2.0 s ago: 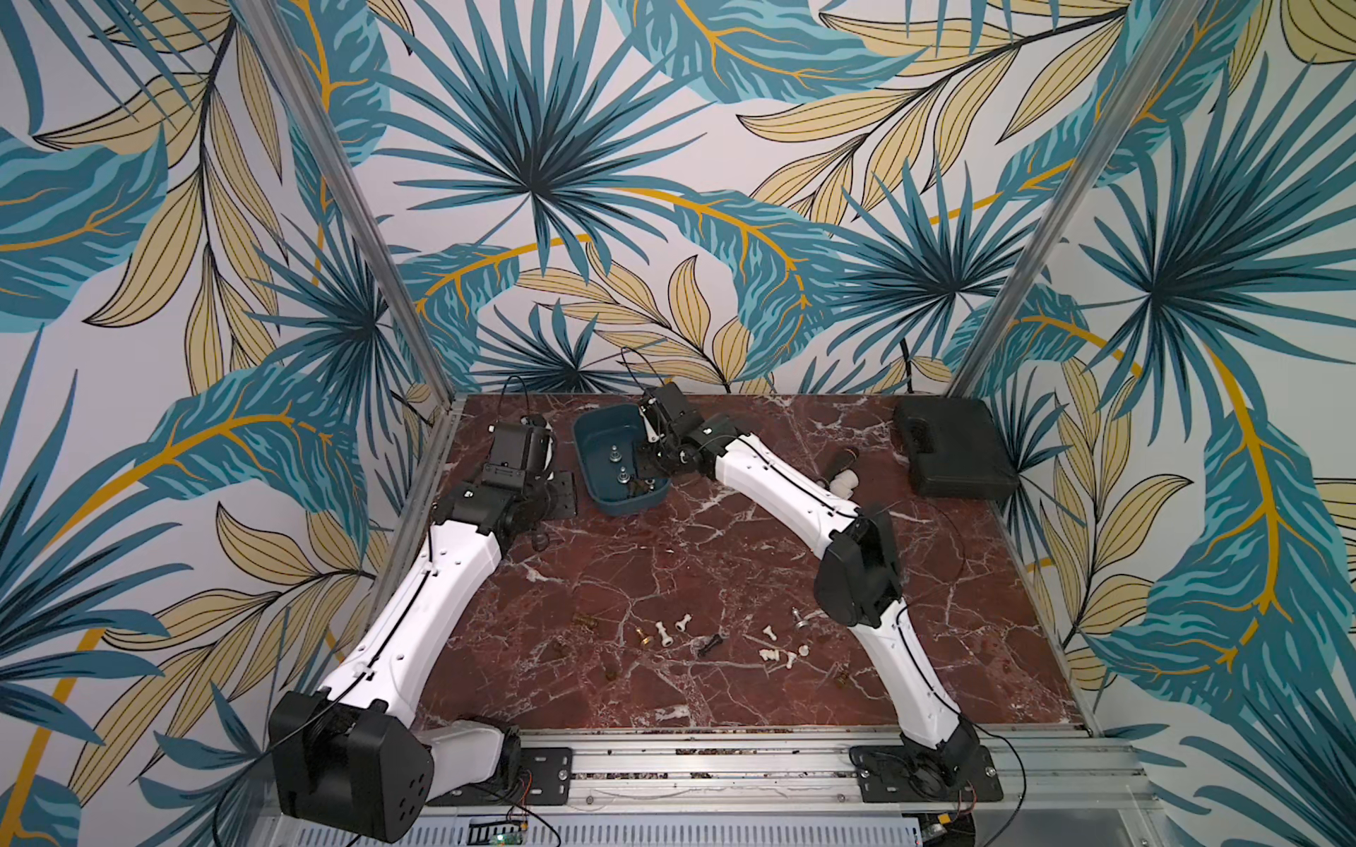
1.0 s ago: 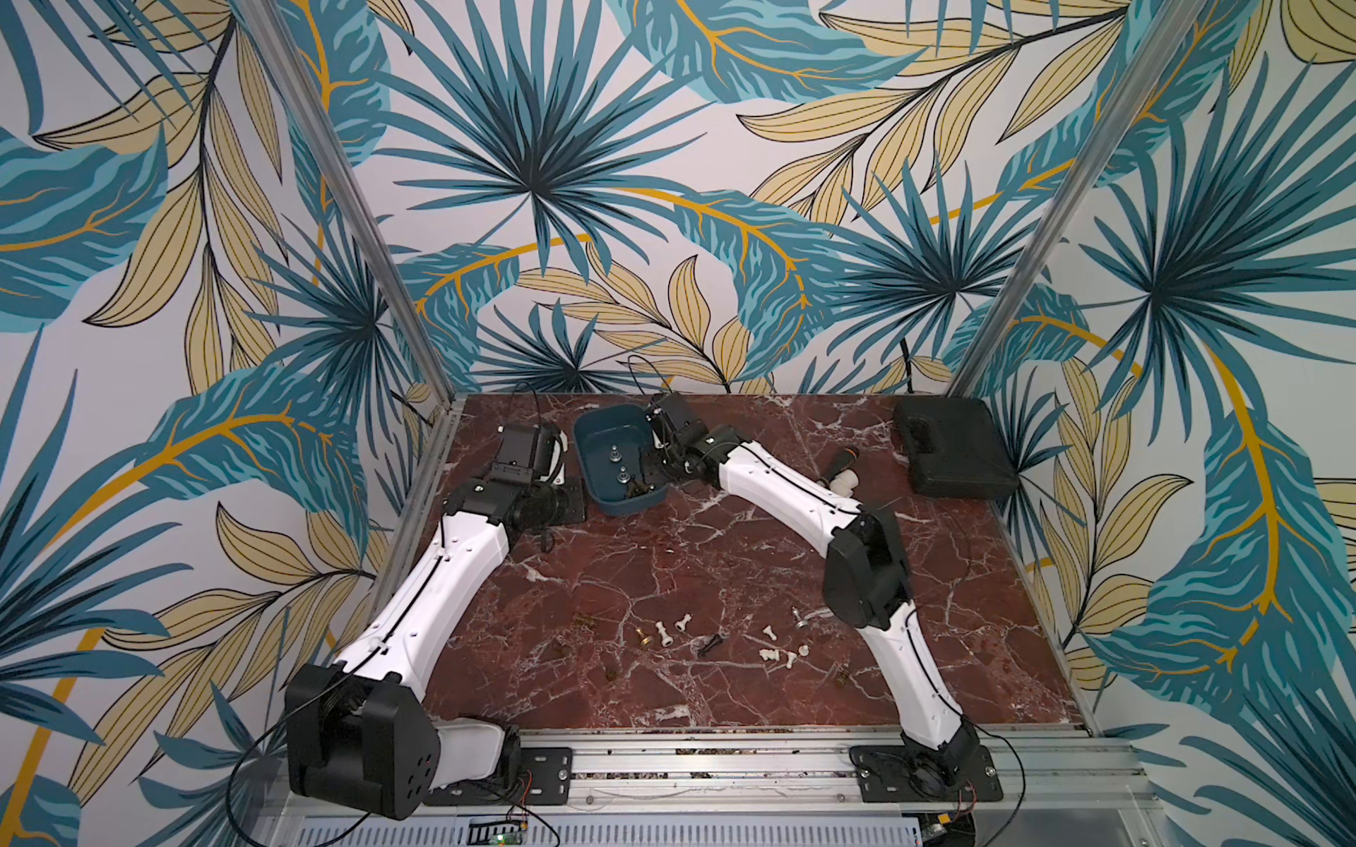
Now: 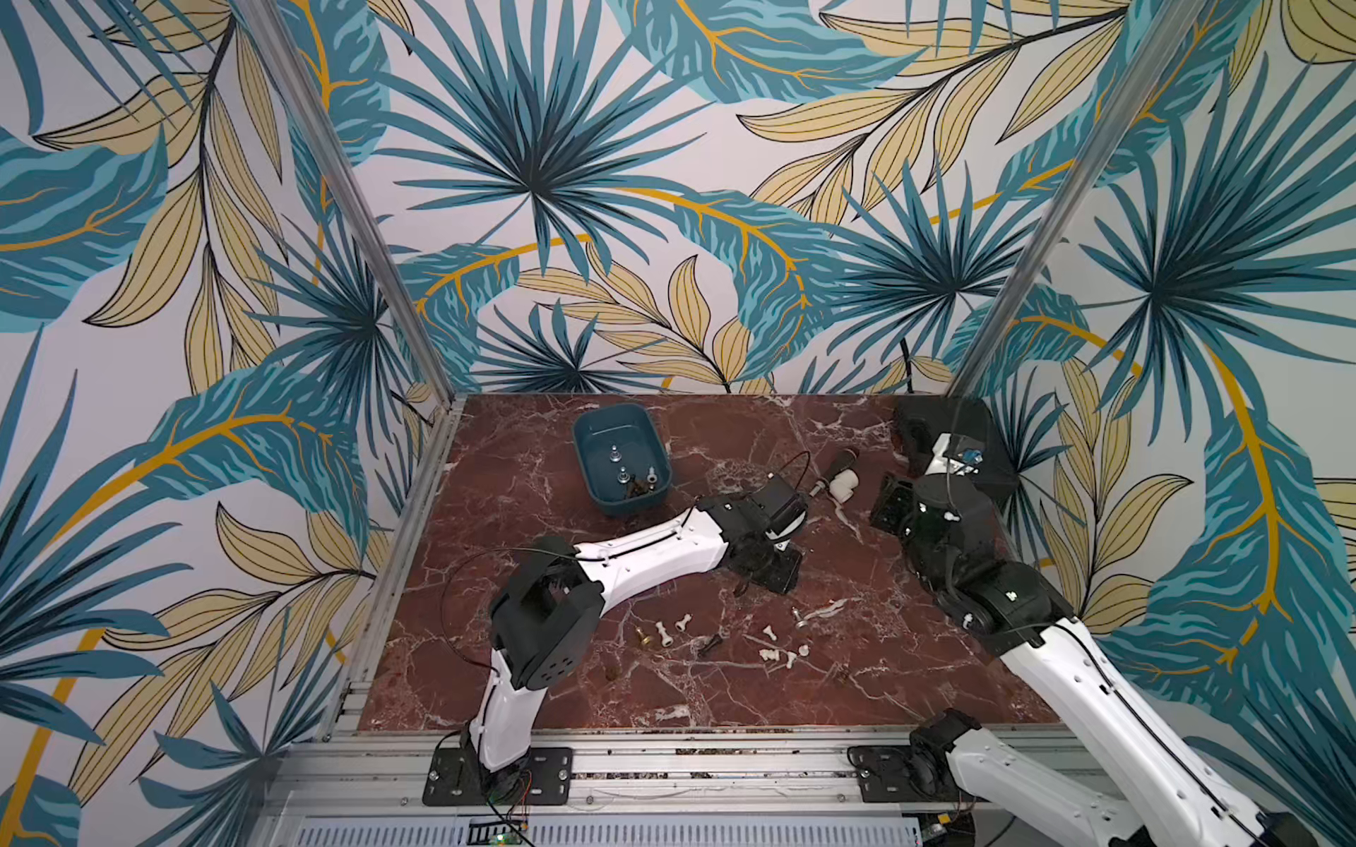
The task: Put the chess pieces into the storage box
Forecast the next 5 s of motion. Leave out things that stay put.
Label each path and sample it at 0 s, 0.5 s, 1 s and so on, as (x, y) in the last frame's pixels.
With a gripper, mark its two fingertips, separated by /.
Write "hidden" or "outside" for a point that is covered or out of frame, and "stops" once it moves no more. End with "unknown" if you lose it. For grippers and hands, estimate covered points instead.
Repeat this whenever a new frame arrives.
small white chess piece: (799, 618) (799, 618) hidden hidden hidden hidden hidden hidden hidden hidden (644, 453)
left gripper: (739, 595)/(752, 595) (771, 610)/(790, 614) (782, 614)/(803, 618) (786, 614)/(802, 618) (791, 614)/(801, 618) (791, 613)/(799, 617) (690, 509)/(699, 511) (635, 472)/(644, 474) (628, 465)/(641, 467) (631, 464)/(645, 466) (601, 459)/(616, 460)
right gripper: (875, 527)/(877, 512) (922, 548)/(926, 534) (917, 555)/(922, 540) (916, 557)/(920, 543) (914, 560)/(918, 545) (912, 561)/(916, 546) (889, 553)/(893, 538) (864, 541)/(867, 526) (858, 538)/(860, 523) (854, 539)/(856, 524) (797, 574)/(793, 560)

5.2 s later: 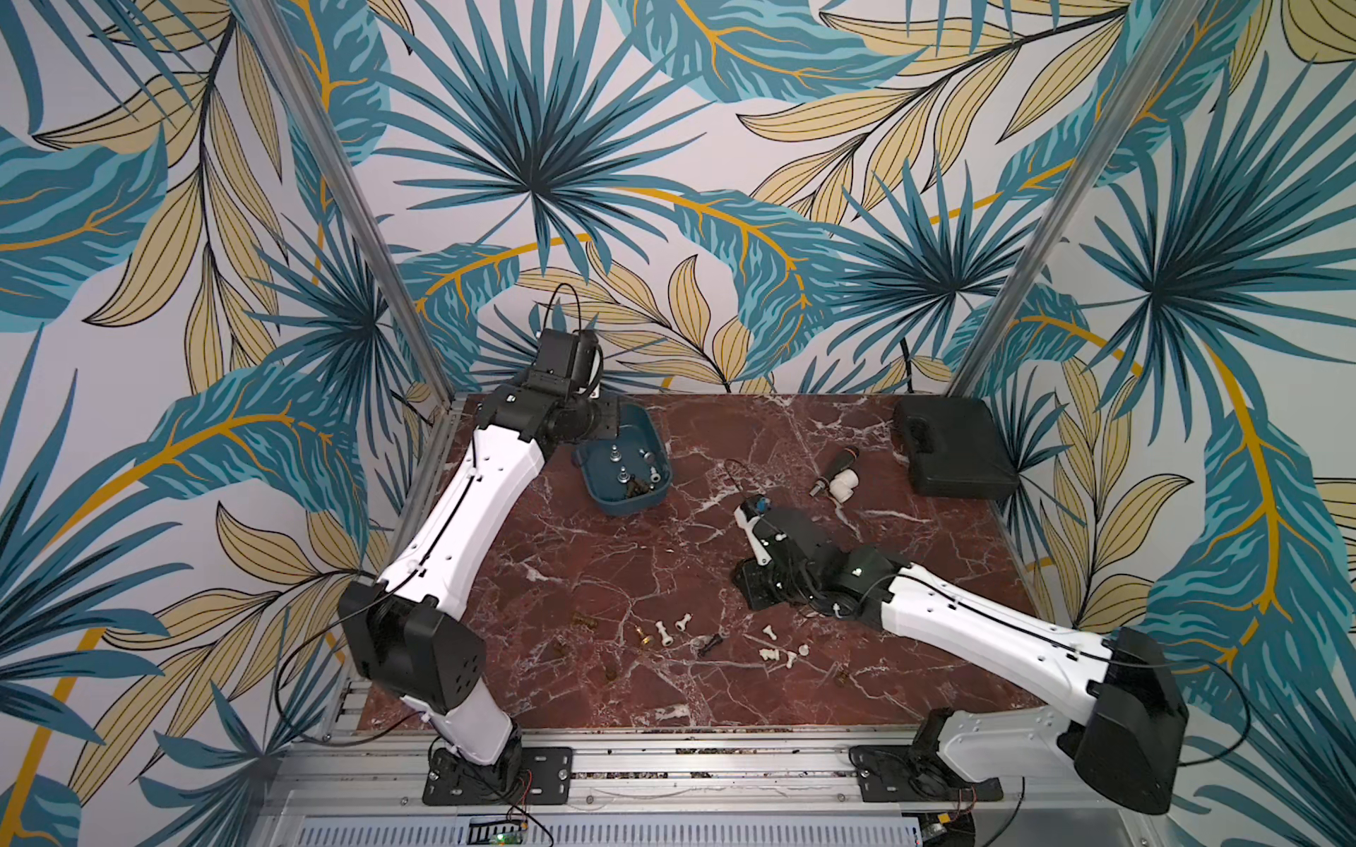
gold chess pawn: (642, 635) (642, 635) hidden hidden hidden hidden hidden hidden (629, 479) stops
left gripper: (574, 455)/(589, 455) (517, 519)/(532, 517) (480, 516)/(495, 513) (469, 515)/(484, 512) (470, 515)/(485, 512) (469, 519)/(484, 517) (470, 521)/(485, 519) (472, 519)/(487, 517) (487, 524)/(502, 522) (568, 591)/(584, 590) (620, 623)/(638, 623)
right gripper: (748, 603)/(739, 591) (667, 629)/(657, 618) (652, 640)/(639, 629) (644, 642)/(634, 633) (640, 640)/(634, 633) (640, 540)/(635, 532) (634, 489)/(629, 481) (634, 489)/(627, 476) (652, 484)/(646, 471) (713, 518)/(708, 505) (742, 529)/(738, 516)

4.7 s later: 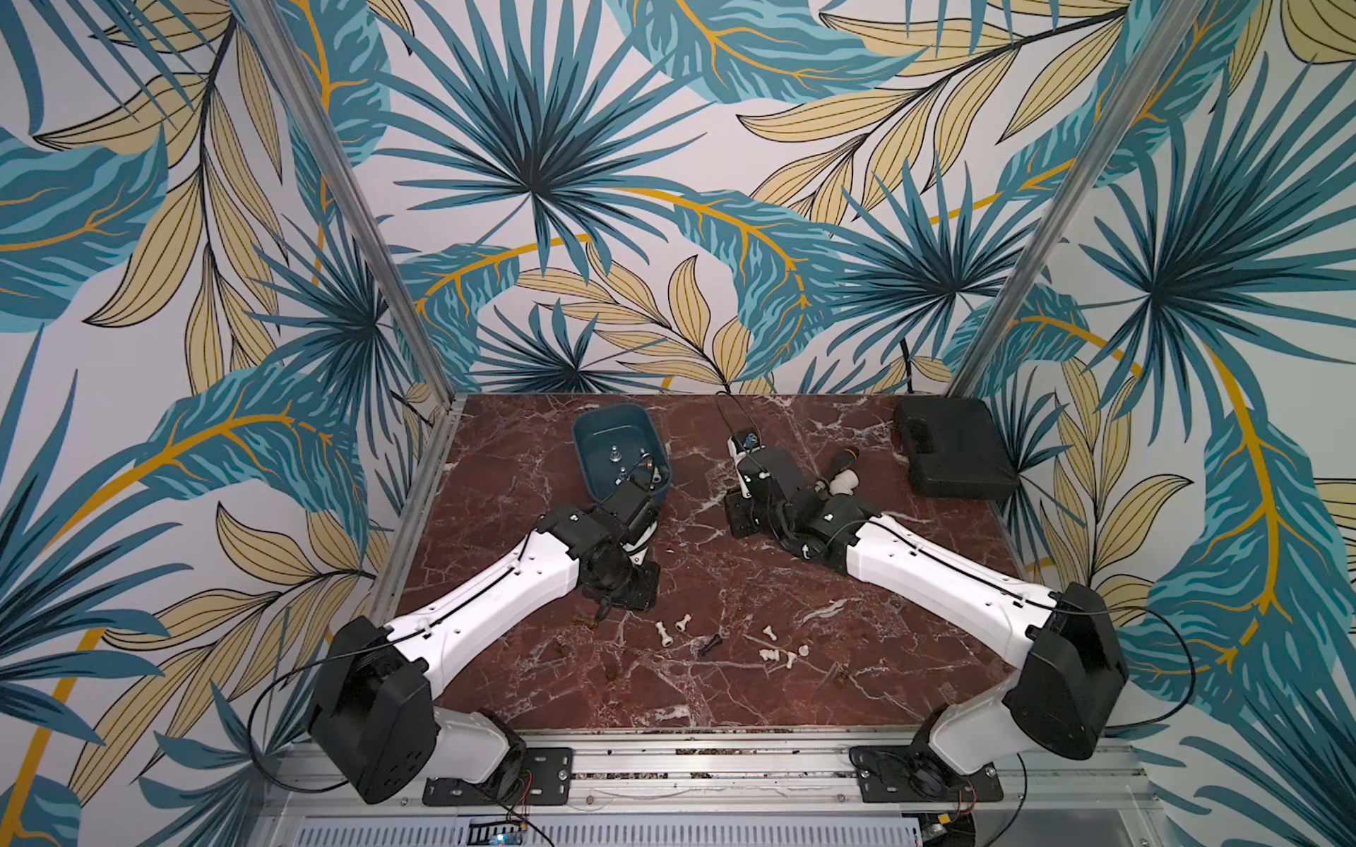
tall white chess piece: (663, 633) (663, 633) (659, 635) (652, 639) (648, 625) hidden hidden (597, 481) stops
left gripper: (597, 616)/(614, 616) (631, 627)/(650, 627) (644, 633)/(661, 633) (646, 634)/(657, 634) (642, 611)/(653, 611) (611, 478)/(622, 478) (595, 467)/(610, 467) (585, 451)/(600, 451) (576, 464)/(591, 463) (568, 477)/(583, 476) (562, 487)/(576, 485)
right gripper: (735, 531)/(731, 519) (746, 527)/(742, 515) (745, 527)/(741, 515) (744, 527)/(739, 515) (744, 527)/(740, 515) (746, 527)/(742, 515) (751, 533)/(746, 521) (729, 603)/(718, 591) (723, 623)/(711, 611) (716, 642)/(704, 631) (712, 656)/(700, 647)

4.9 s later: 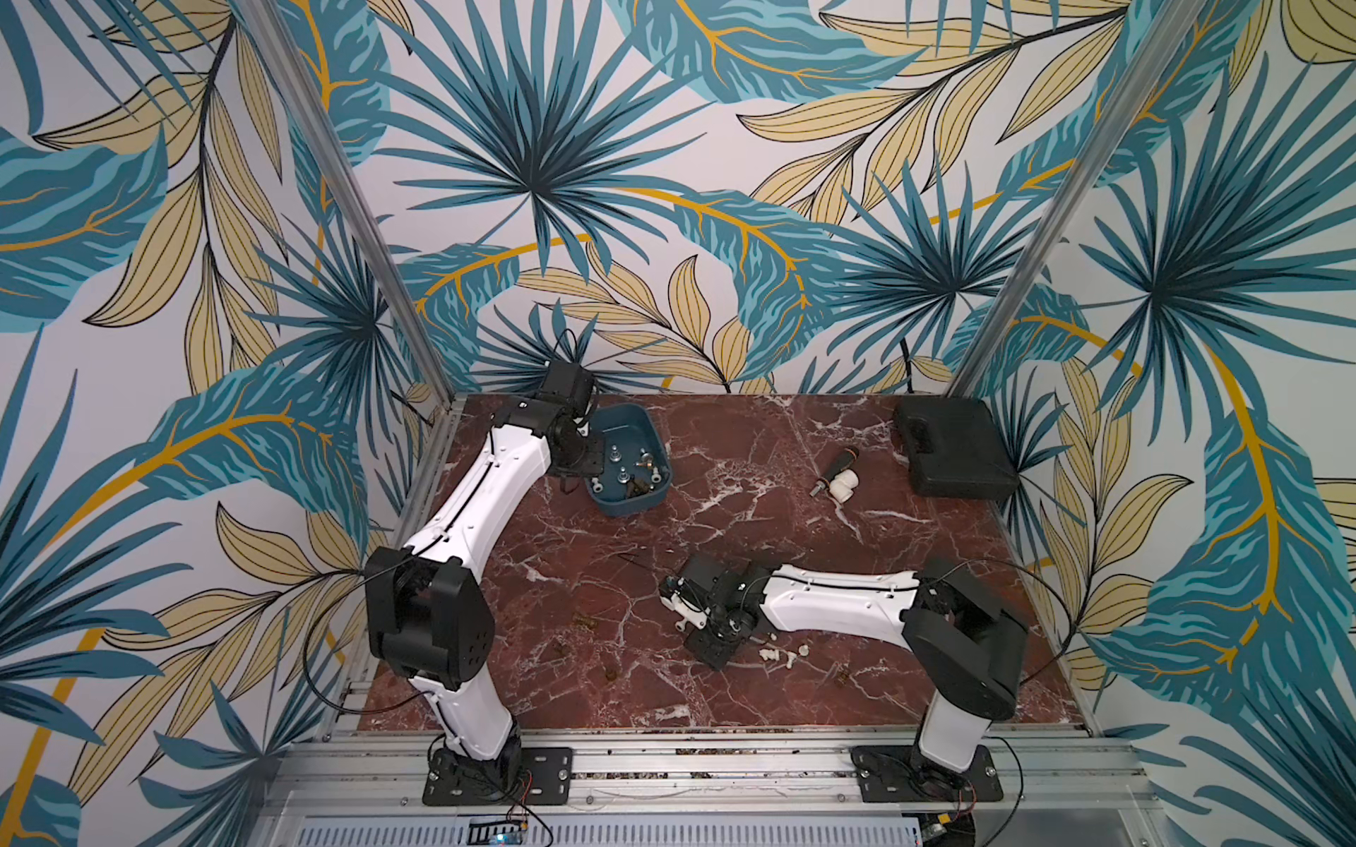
left gripper: (562, 487)/(576, 485) (562, 488)/(576, 486) (562, 489)/(576, 487) (545, 503)/(559, 501) (513, 528)/(528, 526) (505, 547)/(520, 545) (521, 561)/(536, 559) (555, 604)/(570, 602) (574, 631)/(588, 628) stops
right gripper: (712, 656)/(699, 646) (713, 656)/(704, 649) (715, 658)/(707, 651) (694, 617)/(686, 610) (653, 538)/(646, 532) (631, 496)/(623, 487) (637, 490)/(629, 480) (694, 508)/(687, 496) (716, 526)/(710, 513) stops

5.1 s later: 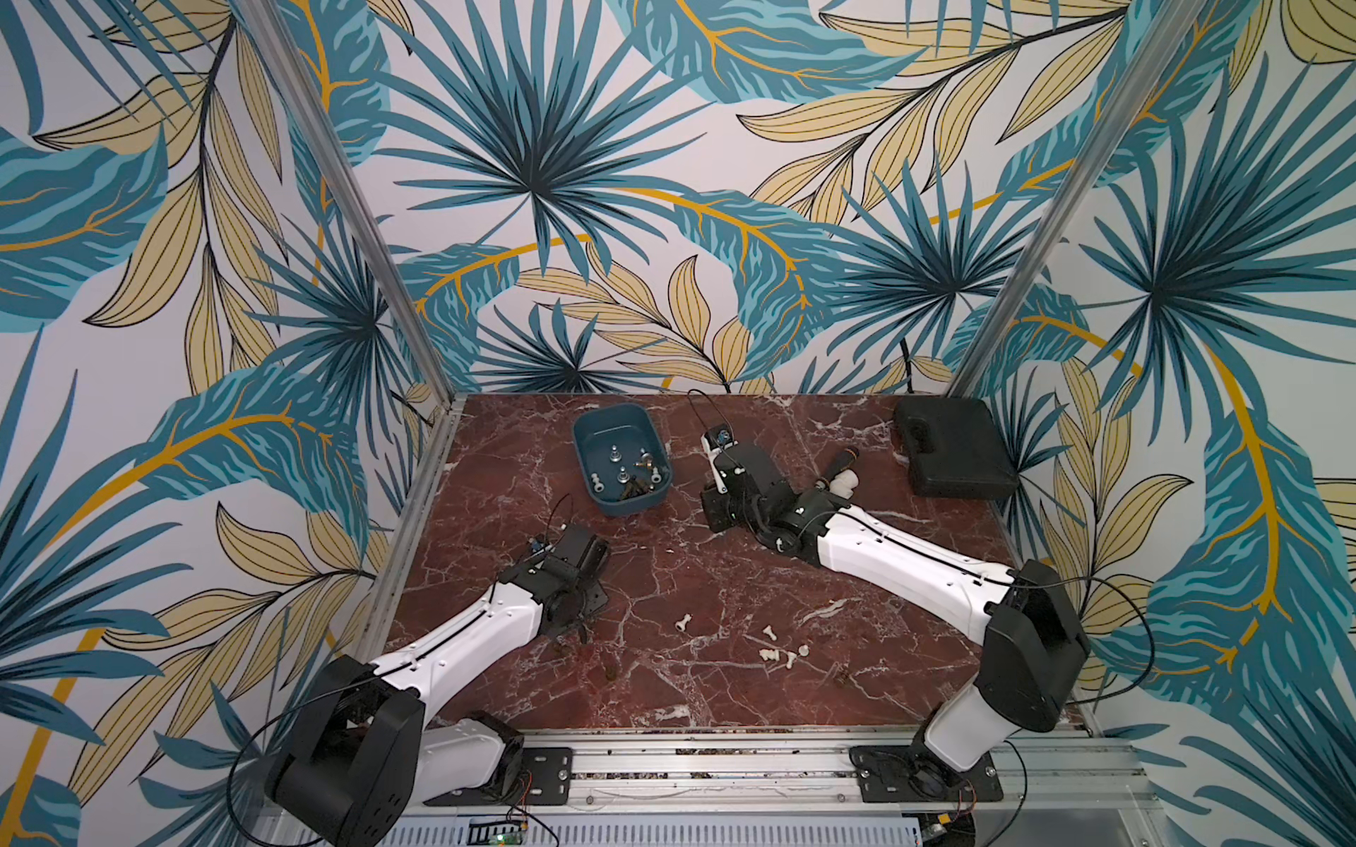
left gripper: (574, 631)/(587, 629) (574, 631)/(583, 629) (579, 627)/(588, 625) (589, 578)/(598, 576) (605, 507)/(614, 507) (609, 477)/(622, 477) (567, 495)/(582, 493) (506, 532)/(521, 529) (475, 545)/(490, 541) (478, 548)/(493, 543) (485, 556)/(500, 552)
right gripper: (712, 529)/(706, 517) (710, 531)/(703, 519) (710, 531)/(703, 519) (710, 531)/(703, 519) (717, 529)/(711, 516) (738, 553)/(730, 540) (707, 613)/(695, 601) (646, 660)/(631, 651) (621, 671)/(607, 664) (614, 665)/(606, 661) (617, 620)/(609, 616)

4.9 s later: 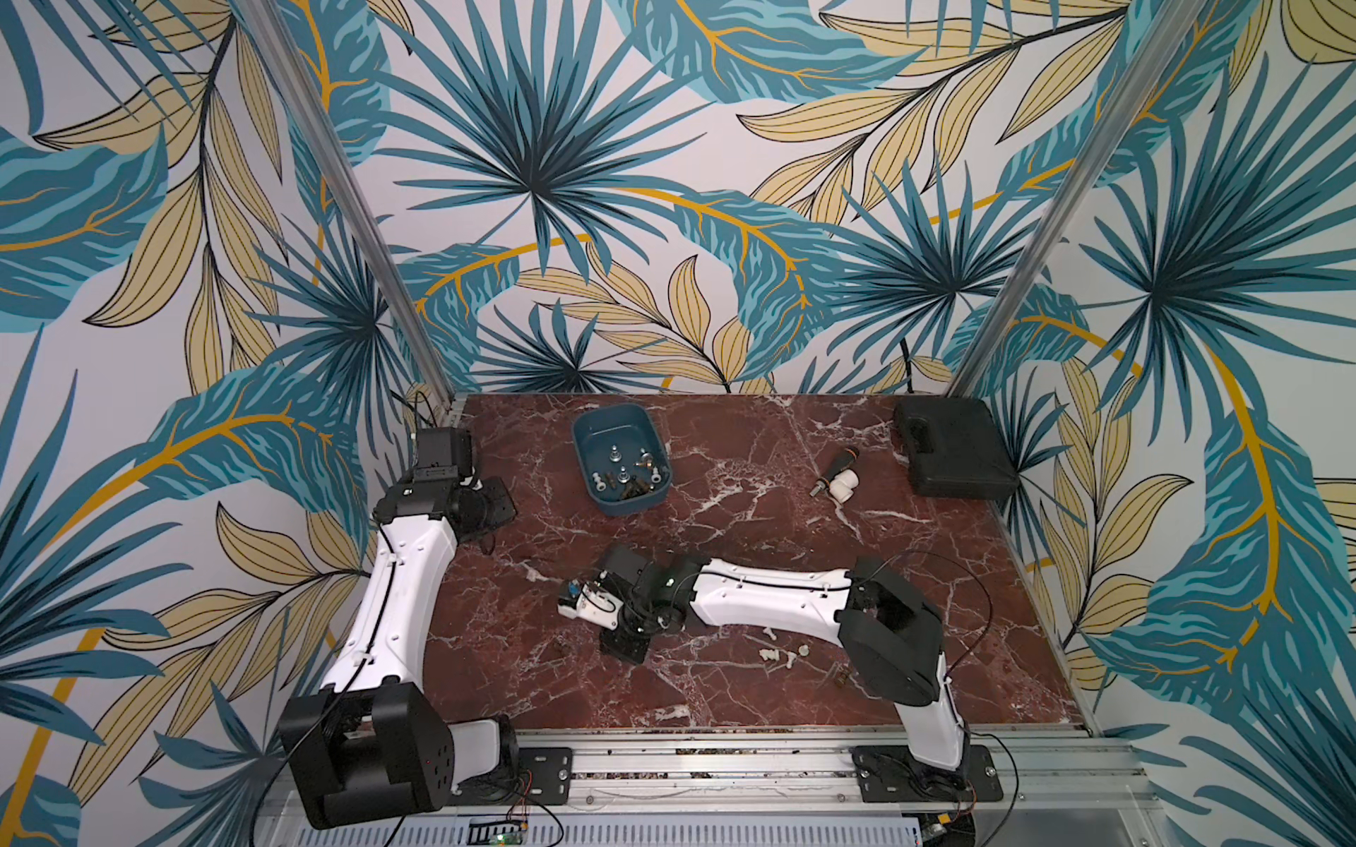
left gripper: (481, 551)/(496, 546) (500, 580)/(515, 576) (506, 587)/(521, 582) (517, 620)/(532, 616) (526, 649)/(541, 643) (533, 658)/(547, 651) (538, 642)/(547, 638) (544, 602)/(553, 598) (559, 545)/(568, 541) (594, 468)/(606, 466) (600, 464)/(614, 464)
right gripper: (614, 652)/(606, 648) (629, 493)/(623, 487) (638, 498)/(627, 487) (655, 479)/(646, 466) (674, 509)/(666, 496) (681, 515)/(673, 502) (686, 513)/(678, 501) (696, 511)/(689, 498) (707, 513)/(700, 500) (720, 532)/(714, 520) (727, 540)/(720, 527)

